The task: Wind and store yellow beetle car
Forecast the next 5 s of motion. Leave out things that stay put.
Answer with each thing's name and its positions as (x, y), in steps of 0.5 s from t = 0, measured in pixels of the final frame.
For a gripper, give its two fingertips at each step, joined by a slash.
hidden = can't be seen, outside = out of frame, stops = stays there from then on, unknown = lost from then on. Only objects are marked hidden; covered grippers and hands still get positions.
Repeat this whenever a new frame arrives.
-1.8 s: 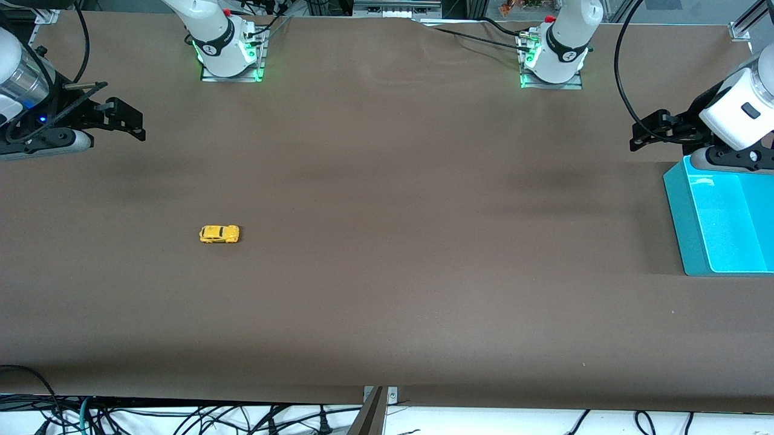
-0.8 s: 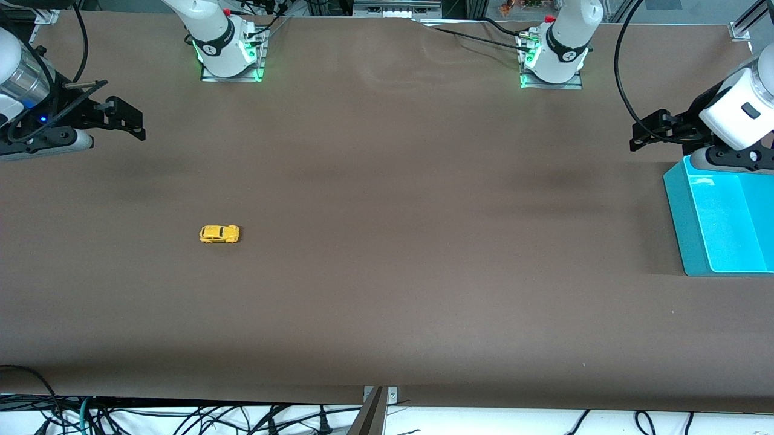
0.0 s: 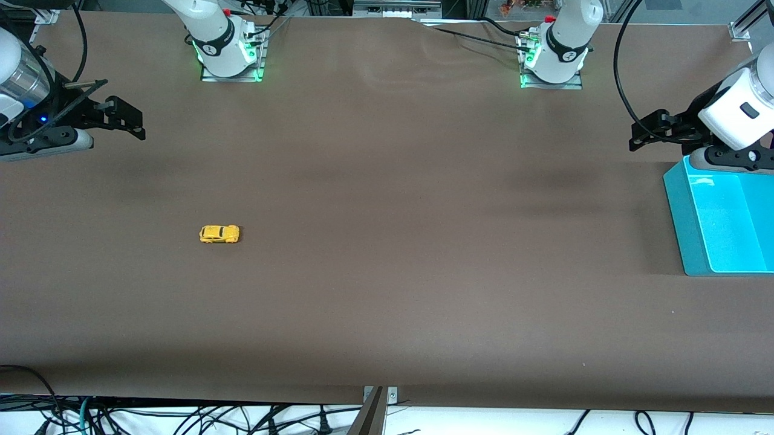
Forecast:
yellow beetle toy car: (220, 233) (220, 233) (220, 233) (220, 233) (220, 233) (220, 233) (220, 233) (227, 232) (248, 225) (260, 219) (246, 221)
robot's right gripper: (93, 143)/(141, 135) (94, 143)/(141, 135) (103, 150)/(148, 140) (154, 196)/(185, 171) (189, 229)/(203, 198) (205, 240)/(213, 211) (207, 247)/(215, 218) (216, 240)/(219, 227) (251, 230)/(252, 217) (259, 226)/(259, 213) (242, 228)/(244, 215)

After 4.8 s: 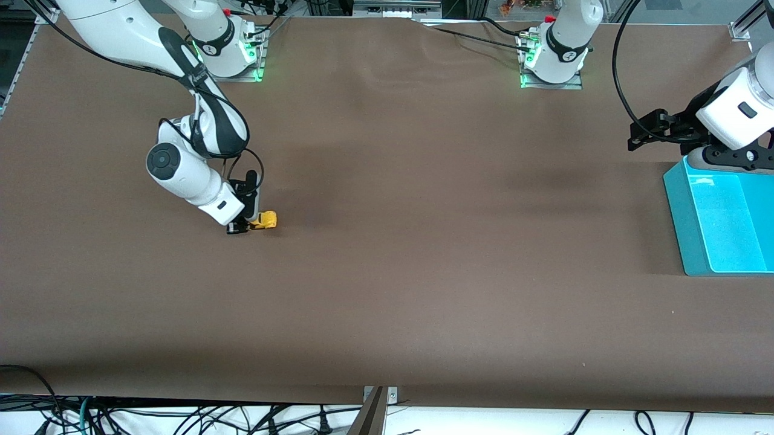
yellow beetle toy car: (258, 220) (222, 222) (176, 224) (182, 223) (206, 222) (332, 221) (515, 218) (646, 212) (637, 211) stops
robot's left gripper: (632, 145)/(680, 149) (632, 145)/(680, 149) (632, 145)/(680, 149) (632, 145)/(679, 149) (632, 145)/(679, 149) (632, 145)/(679, 149) (629, 144)/(676, 151) (626, 145)/(669, 165) (619, 154)/(644, 190) (630, 170)/(642, 209) (633, 177)/(637, 212)
robot's right gripper: (251, 227)/(252, 214) (215, 230)/(217, 217) (169, 231)/(170, 218) (165, 231)/(167, 218) (169, 236)/(173, 209) (163, 241)/(168, 209) (141, 250)/(148, 216) (105, 250)/(124, 214) (78, 223)/(115, 194) (57, 178)/(103, 167) (78, 157)/(124, 152)

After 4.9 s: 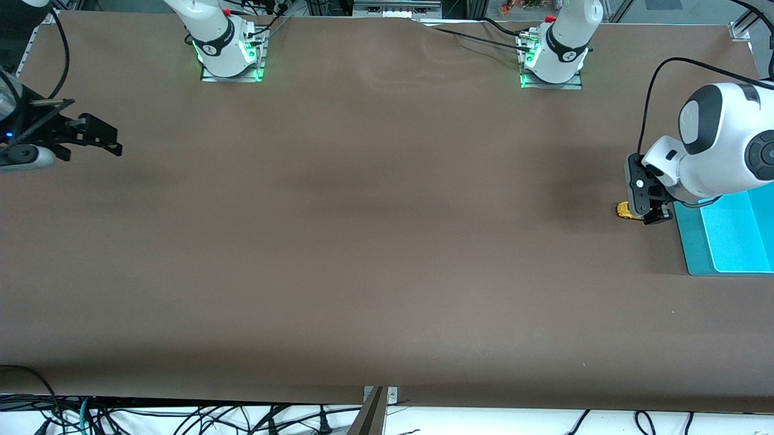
yellow beetle toy car: (637, 211) (637, 211) (637, 211) (636, 211) (635, 211) (634, 211) (676, 201) (715, 195) (720, 204) (720, 212) (717, 218)
robot's left gripper: (631, 176)/(637, 211) (635, 181)/(637, 213) (639, 183)/(642, 213) (642, 194)/(646, 222) (644, 194)/(647, 219) (642, 205)/(643, 220) (677, 195)/(677, 212) (743, 178)/(745, 196) (741, 191)/(742, 207) (723, 210)/(723, 226) (720, 214)/(720, 231)
robot's right gripper: (71, 156)/(118, 151) (82, 157)/(129, 151) (71, 154)/(119, 149) (53, 147)/(103, 143) stops

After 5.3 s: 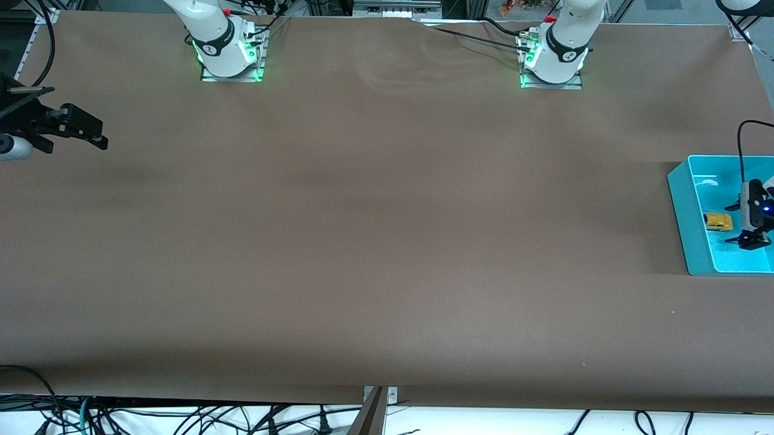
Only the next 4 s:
robot's left gripper: (727, 211)/(728, 240) (752, 202)/(754, 236) (704, 215)/(707, 252) (633, 214)/(644, 252) (592, 200)/(619, 234) (588, 165)/(624, 190) (591, 144)/(630, 160) (620, 155)/(664, 167) (640, 166)/(686, 170)

